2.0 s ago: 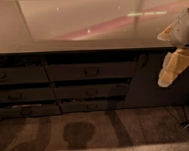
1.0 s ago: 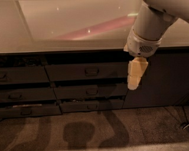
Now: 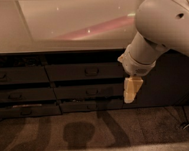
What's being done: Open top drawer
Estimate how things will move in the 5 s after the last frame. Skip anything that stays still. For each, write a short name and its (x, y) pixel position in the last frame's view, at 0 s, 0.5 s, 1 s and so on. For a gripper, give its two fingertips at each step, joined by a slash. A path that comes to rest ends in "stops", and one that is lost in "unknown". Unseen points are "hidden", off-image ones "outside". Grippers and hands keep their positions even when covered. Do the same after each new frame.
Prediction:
robot gripper: (118, 60)/(128, 102) (118, 66)/(126, 104) (118, 73)/(125, 105) (118, 77)/(124, 107) (117, 78)/(125, 109) (115, 81)/(126, 115) (115, 84)/(127, 122) (117, 83)/(127, 121) (119, 78)/(128, 115) (126, 61)/(131, 95) (126, 64)/(131, 97)

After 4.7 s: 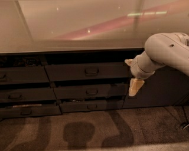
robot gripper: (125, 61)/(131, 95) (126, 66)/(132, 97) (126, 70)/(132, 100) (126, 73)/(132, 101) (124, 73)/(132, 100) (124, 70)/(132, 97) (126, 65)/(133, 90) (127, 60)/(133, 85) (127, 60)/(133, 86) (126, 60)/(133, 87) (125, 60)/(131, 87)

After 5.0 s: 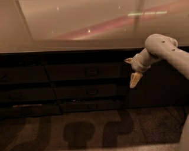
robot gripper: (125, 60)/(131, 87) (123, 61)/(130, 87) (123, 61)/(130, 86) (124, 60)/(130, 84) (125, 60)/(130, 83) (126, 61)/(131, 84) (126, 64)/(129, 81) (126, 67)/(128, 77) (126, 68)/(127, 74) (126, 69)/(126, 72) (126, 69)/(126, 72)

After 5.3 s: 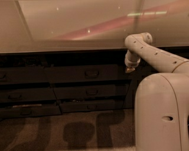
robot gripper: (126, 69)/(126, 73) (126, 70)/(126, 73) (126, 70)/(127, 73) (126, 71)/(127, 74) (127, 71)/(127, 75) (126, 72)/(127, 75) (127, 72)/(127, 75) (127, 73)/(128, 76) stops

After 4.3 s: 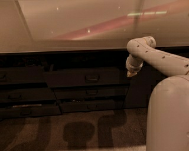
dark gray drawer with handle: (91, 75) (91, 75) (91, 75) (91, 76) (91, 76) (91, 77) (91, 77) (91, 77) (91, 78) stops
robot gripper: (127, 73)/(128, 77) (127, 74)/(128, 77) (127, 74)/(128, 78) (127, 75)/(128, 78) (128, 75)/(129, 79) (128, 76)/(129, 80) (128, 76)/(129, 81) (128, 76)/(129, 82) (128, 77)/(129, 82) (129, 78)/(130, 84) (129, 78)/(131, 84)

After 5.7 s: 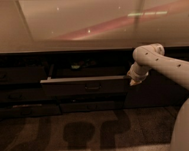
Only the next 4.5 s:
dark gray drawer with handle: (92, 79) (91, 80) (91, 80) (92, 82) (92, 84) stops
robot gripper: (128, 78)/(131, 85) (128, 78)/(130, 86) (128, 79)/(131, 86) (127, 79)/(133, 94) (125, 78)/(138, 106) (126, 76)/(140, 106) (128, 73)/(143, 105) (128, 75)/(141, 103) (130, 83)/(136, 96) (131, 86)/(134, 92)

